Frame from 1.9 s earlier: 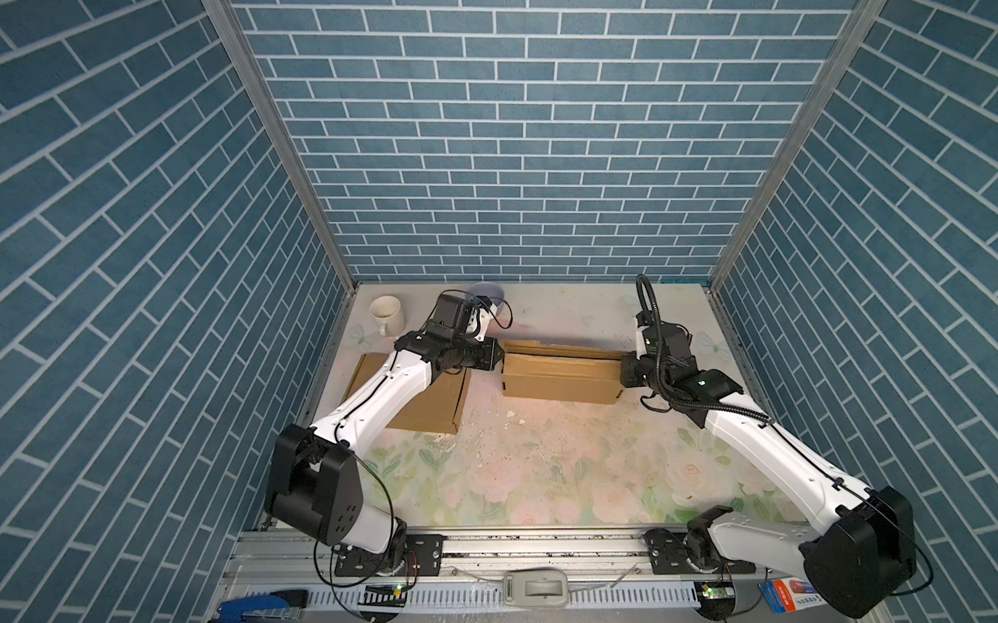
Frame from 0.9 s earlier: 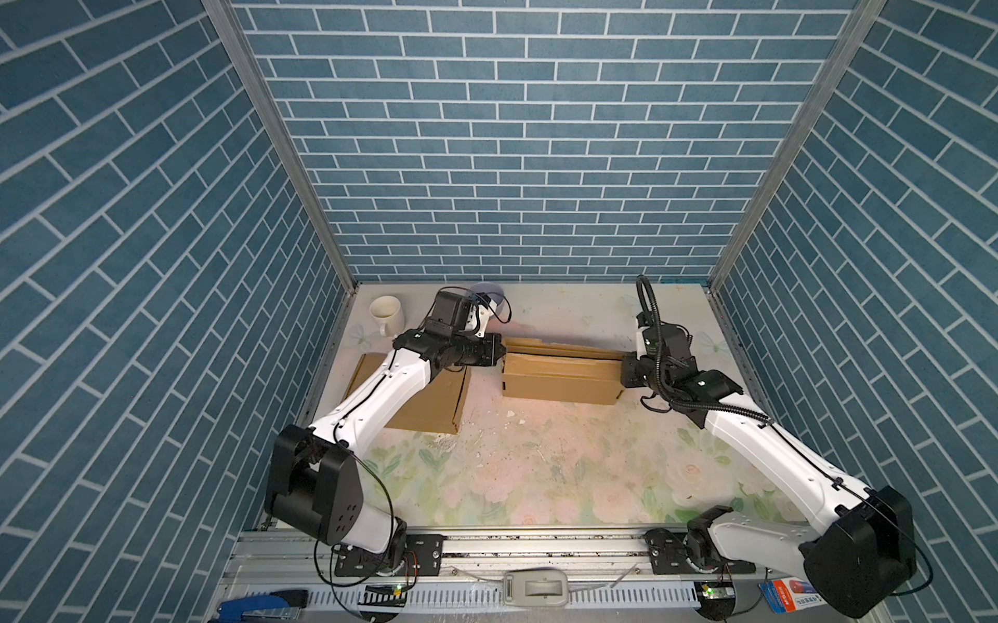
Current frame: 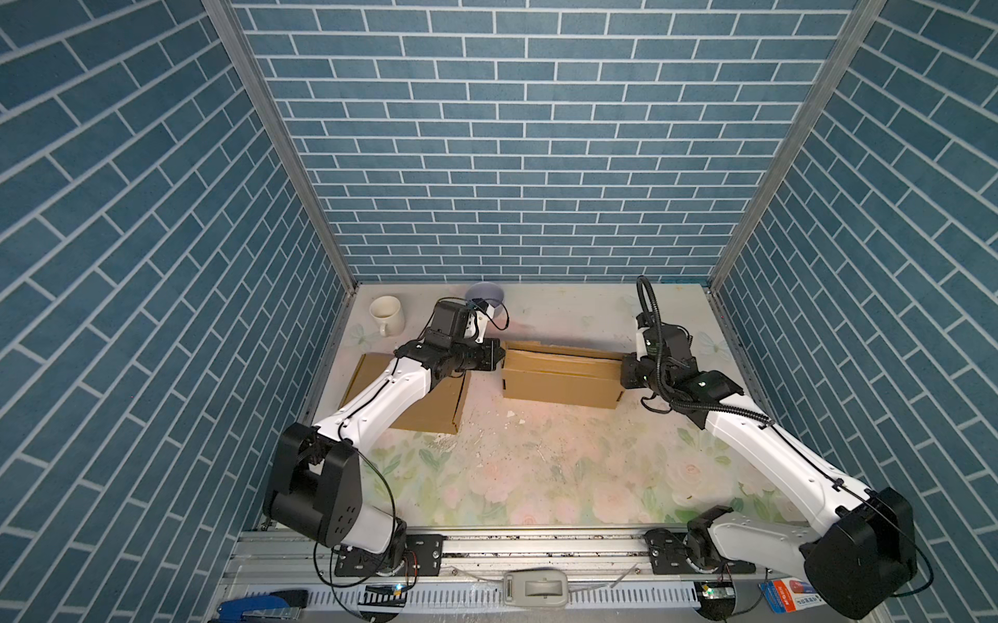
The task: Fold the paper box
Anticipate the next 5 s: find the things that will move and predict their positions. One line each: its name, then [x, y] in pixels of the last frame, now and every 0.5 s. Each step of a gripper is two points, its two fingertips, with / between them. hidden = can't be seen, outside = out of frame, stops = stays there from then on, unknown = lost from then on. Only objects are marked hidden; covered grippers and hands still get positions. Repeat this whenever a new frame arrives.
robot's right gripper: [627, 360]/[628, 360] [612, 359]/[637, 350] [585, 379]/[607, 345] [572, 388]/[583, 352] [571, 382]/[577, 358] [571, 378]/[577, 359] [570, 377]/[576, 358] [570, 378]/[576, 359] [577, 377]/[597, 349] [626, 365]/[651, 368] [627, 375]/[636, 379]

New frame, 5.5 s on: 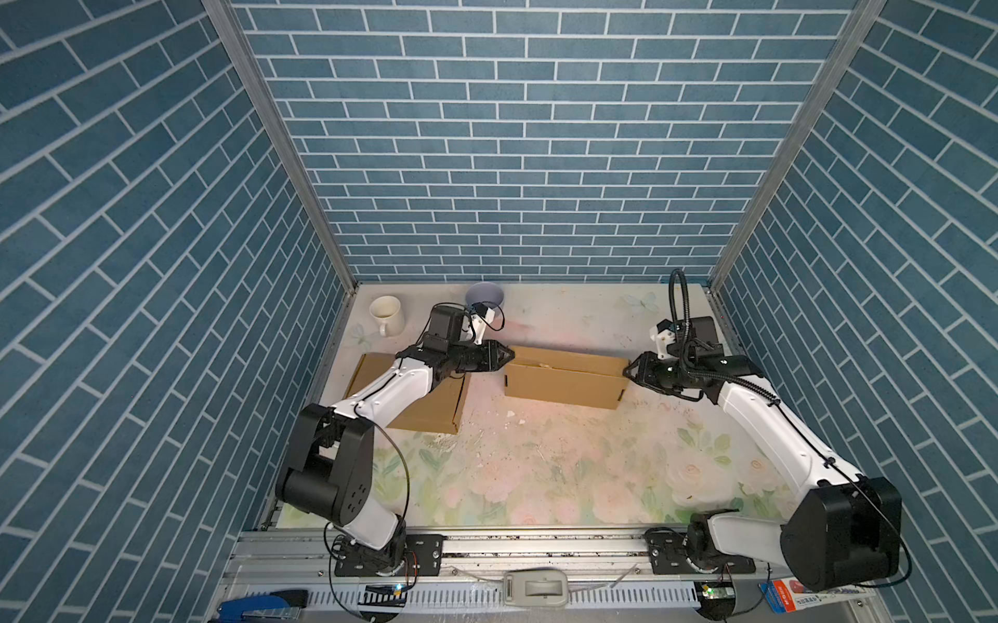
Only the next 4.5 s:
brown cardboard box: [564, 377] [564, 377] [566, 371] [573, 355] [568, 377] [566, 386] [557, 385] stops
robot's left gripper: [505, 357]/[513, 356] [504, 358]/[513, 357] [509, 350]/[518, 348] [514, 345]/[525, 343] [502, 383]/[519, 382] [509, 388]/[527, 387] [487, 389]/[508, 388] [422, 360]/[452, 365] [380, 386]/[411, 383] [389, 372]/[420, 370]
robot's right gripper: [626, 373]/[637, 377] [619, 370]/[638, 379] [616, 363]/[628, 369] [623, 341]/[634, 348] [620, 375]/[640, 384] [606, 394]/[625, 404] [599, 379]/[621, 389] [677, 358]/[709, 367] [681, 372]/[712, 381] [669, 380]/[700, 385]

